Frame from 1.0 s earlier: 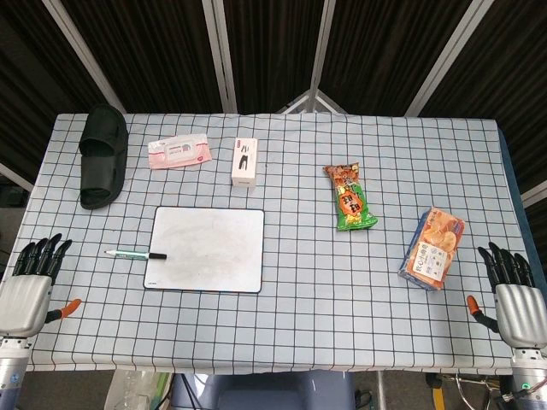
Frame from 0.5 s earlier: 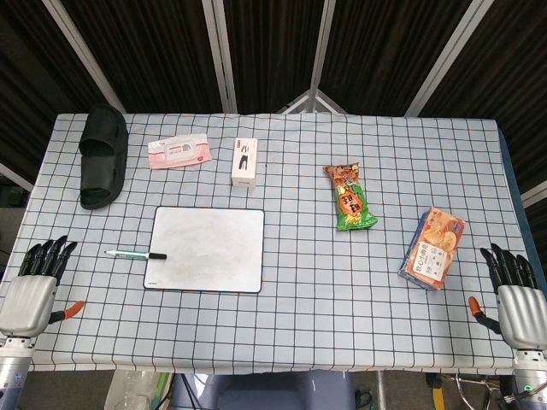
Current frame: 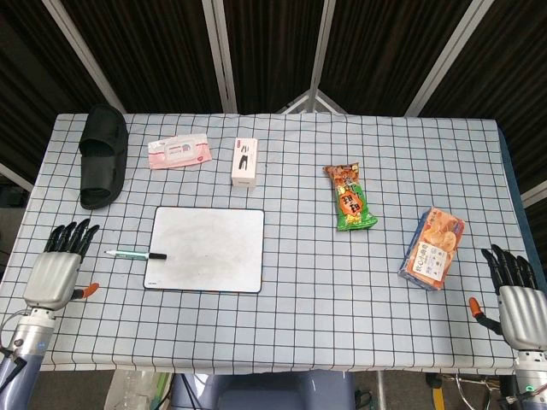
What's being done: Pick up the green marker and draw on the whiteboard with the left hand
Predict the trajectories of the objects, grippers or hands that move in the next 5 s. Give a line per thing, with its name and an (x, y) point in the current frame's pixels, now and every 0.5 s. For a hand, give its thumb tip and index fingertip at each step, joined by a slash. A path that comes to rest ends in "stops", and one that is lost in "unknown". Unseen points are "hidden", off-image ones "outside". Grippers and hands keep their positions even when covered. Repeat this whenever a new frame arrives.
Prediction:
green marker with black cap: (136, 255) (136, 255) (136, 255) (136, 255) (136, 255) (142, 246) (164, 229) (197, 223) (221, 228) (232, 235) (232, 236)
left robot hand: (97, 284)/(98, 225) (118, 273)/(120, 243) (131, 264)/(135, 246) (136, 260)/(140, 245) (137, 259)/(139, 249) (145, 251)/(147, 242) (169, 234)/(169, 224) (198, 227)/(197, 217) (221, 232)/(221, 223) (232, 239)/(232, 230) (231, 241)/(231, 232)

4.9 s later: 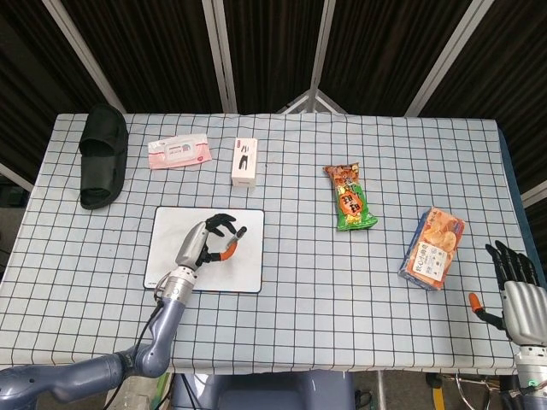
green marker with black cap: (236, 237) (215, 231) (207, 226) (217, 234) (222, 235) (221, 236) (215, 243) (204, 241) (184, 241) (150, 244) (145, 254)
left robot hand: (236, 242)/(235, 233) (214, 236)/(214, 227) (207, 229)/(207, 221) (217, 238)/(216, 229) (222, 239)/(221, 230) (221, 240)/(220, 231) (215, 247)/(214, 238) (205, 245)/(203, 236) (188, 244)/(187, 236) (156, 249)/(156, 240) (151, 259)/(151, 249)

